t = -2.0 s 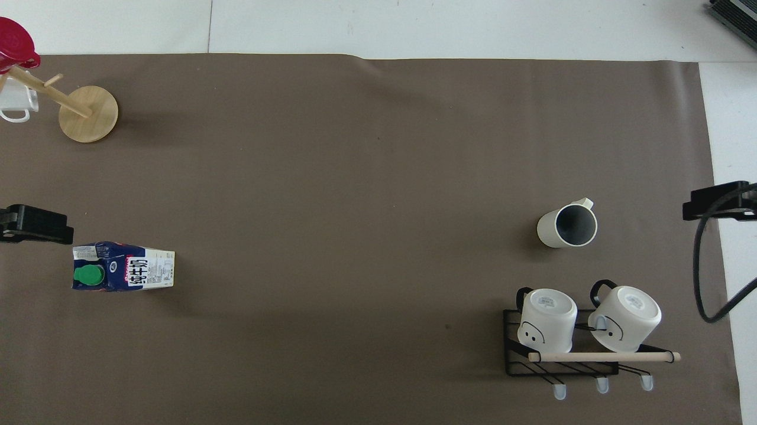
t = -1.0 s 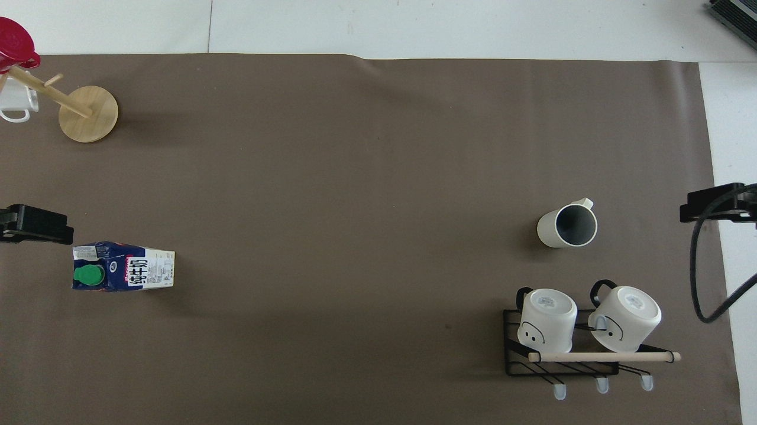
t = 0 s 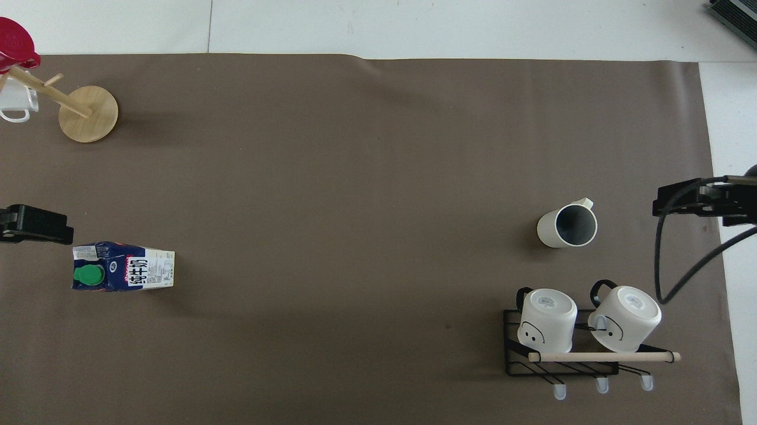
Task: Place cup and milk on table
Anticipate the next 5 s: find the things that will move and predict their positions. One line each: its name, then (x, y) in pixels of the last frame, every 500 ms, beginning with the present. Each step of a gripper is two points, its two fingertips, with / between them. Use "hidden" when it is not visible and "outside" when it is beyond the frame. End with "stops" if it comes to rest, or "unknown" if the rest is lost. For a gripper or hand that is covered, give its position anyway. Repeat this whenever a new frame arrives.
white cup with dark interior: (567, 224) (567, 224) (567, 224) (567, 224) (567, 224) (568, 223) (572, 217) (576, 205) (549, 197) (480, 214) (425, 235)
robot's right gripper: (726, 217)/(659, 209) (631, 212)/(577, 200) (592, 210)/(546, 197) (577, 218)/(533, 204) (576, 221)/(535, 208) (566, 220)/(539, 211) (557, 213)/(555, 212) (559, 198)/(557, 198) (532, 187)/(530, 187) (468, 202)/(466, 200) (410, 225)/(408, 224)

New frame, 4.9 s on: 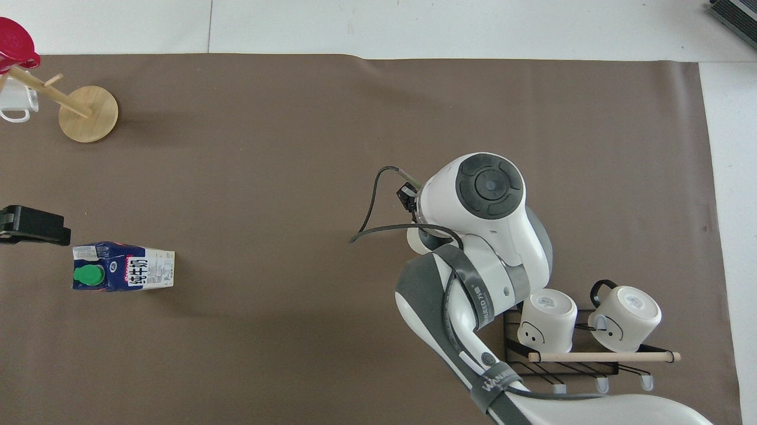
white cup with dark interior: (432, 234) (400, 240) (397, 241) hidden hidden (395, 246) stops
robot's left gripper: (61, 236)/outside (68, 258)/outside (89, 256)/(27, 260) (107, 253)/(49, 256) (117, 257)/(62, 256) (120, 261)/(66, 256) (125, 267)/(72, 262) (125, 269)/(72, 264) (124, 269)/(73, 265) (119, 269)/(85, 265) (113, 267)/(88, 264)
robot's right gripper: (419, 221)/(418, 219) (388, 231)/(387, 230) (385, 229)/(383, 228) (386, 235)/(385, 233) (397, 240)/(373, 217) (437, 228)/(396, 201) (507, 230)/(455, 210) (608, 234)/(550, 218) (687, 232)/(628, 219) (709, 211)/(647, 199) outside/(688, 196)

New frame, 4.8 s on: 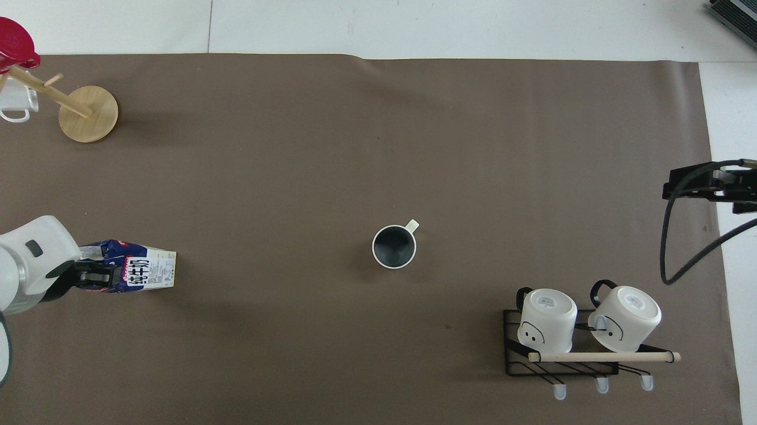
blue milk carton with green cap: (125, 266) (140, 260) (157, 254) (220, 258) (280, 259) (312, 255) (323, 254) stops
robot's left gripper: (115, 268)/(90, 266) (102, 258)/(76, 255) (155, 255)/(128, 255) (218, 258)/(191, 260) (279, 256)/(254, 258) (314, 253)/(290, 256) (328, 251)/(305, 254) (329, 251)/(306, 254) (338, 253)/(301, 257) (343, 253)/(292, 259) (321, 245)/(263, 253)
robot's right gripper: (735, 204)/(668, 191) outside/(703, 203) outside/(690, 191) outside/(690, 192) outside/(695, 193) outside/(695, 193) outside/(693, 195) (752, 206)/(683, 193) stops

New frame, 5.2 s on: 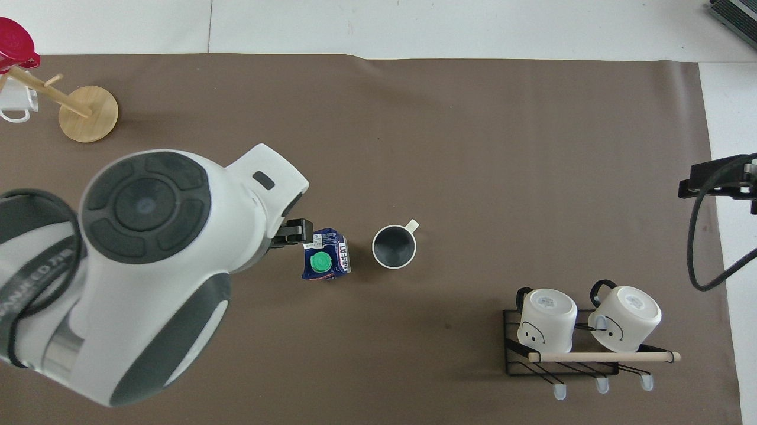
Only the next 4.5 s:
robot's left gripper: (289, 234)/(227, 239) (153, 213)/(84, 214) (109, 213)/(37, 217) (83, 216)/(10, 220) (91, 217)/(18, 220) (100, 218)/(28, 221) (97, 218)/(27, 221) (94, 218)/(23, 221) (104, 220)/(33, 221) (106, 220)/(35, 222)

